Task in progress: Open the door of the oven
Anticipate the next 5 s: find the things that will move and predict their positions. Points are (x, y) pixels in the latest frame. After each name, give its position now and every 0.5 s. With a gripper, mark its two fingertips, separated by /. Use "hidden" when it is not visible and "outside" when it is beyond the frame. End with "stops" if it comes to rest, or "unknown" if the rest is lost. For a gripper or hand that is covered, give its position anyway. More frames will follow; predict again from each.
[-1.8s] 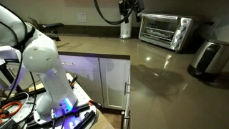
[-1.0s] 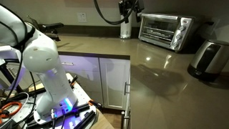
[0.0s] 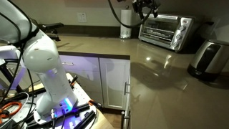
gripper: (156, 17)/(143, 19) (157, 13)/(145, 16) (158, 14)/(146, 16) (162, 12)/(150, 14) (167, 5)/(156, 8) (165, 5)/(155, 7) (166, 6)/(156, 8) (165, 9)/(160, 10) (163, 10)/(163, 10) (161, 13)/(161, 13) (162, 15)/(161, 15)

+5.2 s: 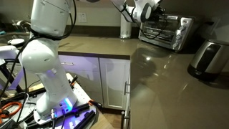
gripper: (162, 15)/(161, 15) (161, 15)/(161, 15) (161, 15)/(161, 15) (162, 16)/(162, 16) (161, 16)/(161, 16) (160, 17)/(160, 17) (159, 17)/(159, 17) (158, 18)/(158, 18) (156, 20)/(156, 20) (152, 22)/(152, 22) (150, 23)/(150, 23)

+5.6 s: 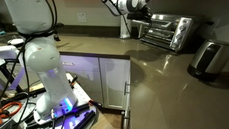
glass toaster oven door with silver handle: (154, 31) (153, 32) (153, 33) (152, 34) (151, 35) (151, 35) (151, 35) (151, 35) (151, 36) stops
gripper: (149, 23)/(149, 23) (145, 26)/(144, 26) (144, 27)/(143, 27) (143, 26)/(143, 26) (140, 29)/(140, 29) (141, 30)/(141, 30) (142, 31)/(142, 31) (141, 31)/(141, 31) (140, 33)/(140, 33) (139, 34)/(139, 34) (138, 35)/(138, 35)

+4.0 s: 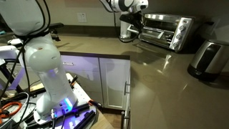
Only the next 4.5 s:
glass toaster oven door with silver handle: (151, 36) (150, 37) (150, 37) (150, 37) (150, 37) (150, 37) (149, 38) (148, 40) (147, 43) (145, 46)
gripper: (140, 33)/(140, 33) (139, 34)/(139, 34) (138, 35)/(138, 35) (138, 35)/(138, 35) (141, 31)/(141, 31) (147, 22)/(147, 22) (145, 28)/(145, 28) (138, 32)/(138, 32) (133, 35)/(133, 35) (134, 33)/(134, 33)

